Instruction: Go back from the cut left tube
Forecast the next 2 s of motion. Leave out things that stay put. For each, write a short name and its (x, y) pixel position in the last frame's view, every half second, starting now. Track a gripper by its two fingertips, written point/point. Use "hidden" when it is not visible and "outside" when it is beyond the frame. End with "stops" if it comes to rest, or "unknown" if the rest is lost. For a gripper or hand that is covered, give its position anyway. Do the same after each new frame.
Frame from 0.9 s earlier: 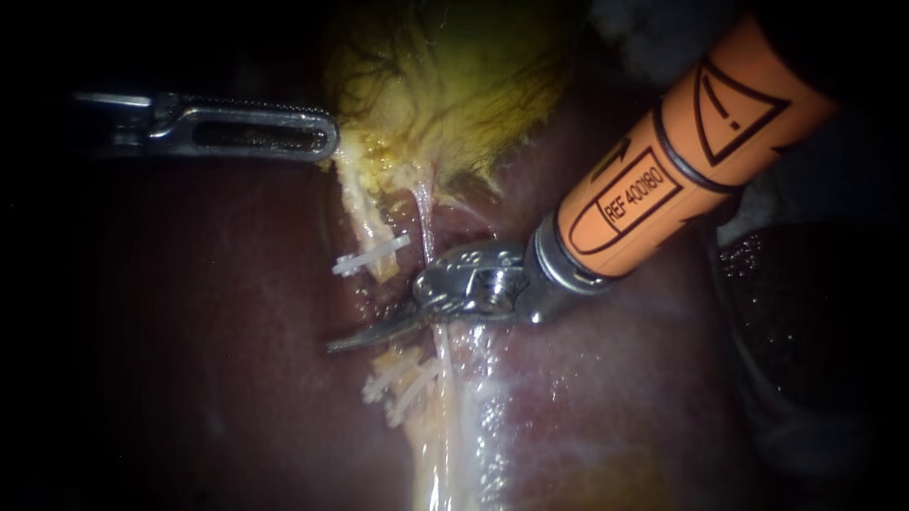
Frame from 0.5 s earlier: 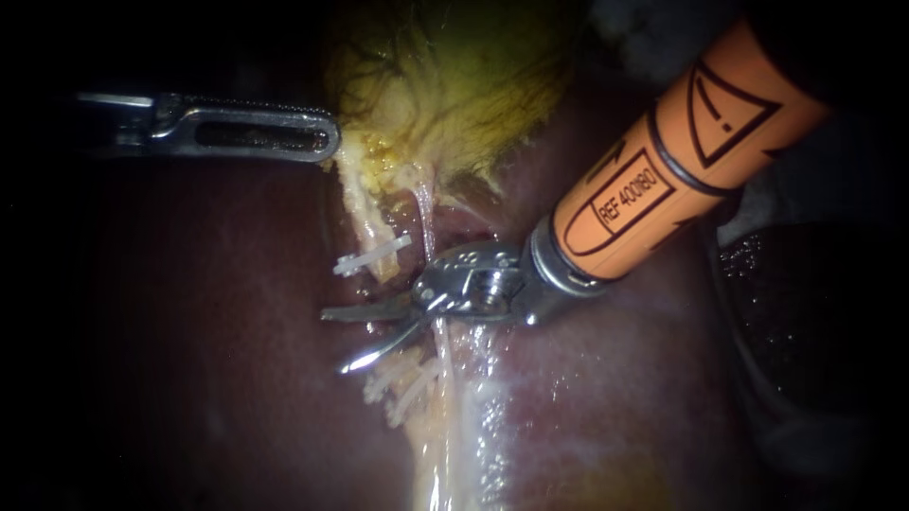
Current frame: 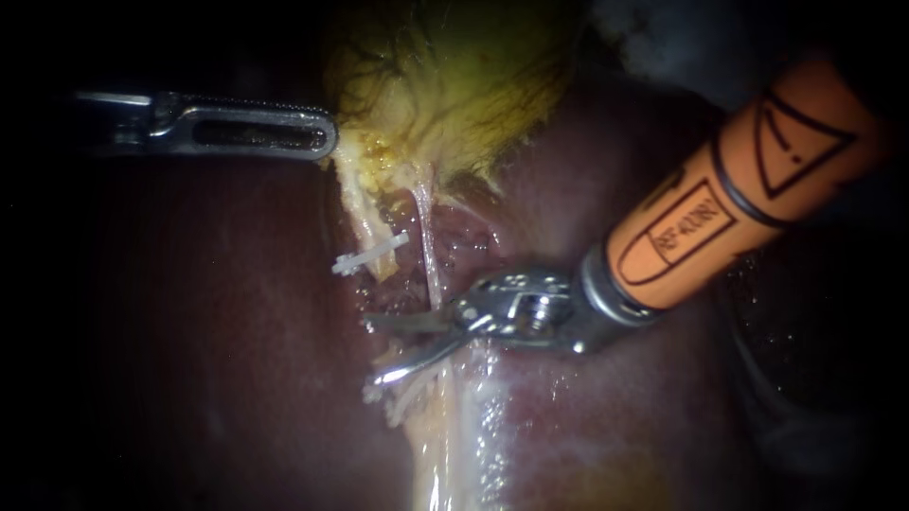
yellow-green gallbladder with clipped duct: (440, 102) (440, 102) (444, 103) (455, 108) (460, 112)
left gripper: (335, 128)/(334, 143) (335, 129)/(334, 145) (340, 132)/(338, 147) (373, 143)/(371, 159) (390, 152)/(388, 168)
right gripper: (362, 322)/(372, 383) (504, 282)/(504, 368) (561, 264)/(561, 349) (577, 260)/(578, 347) (578, 260)/(579, 345)

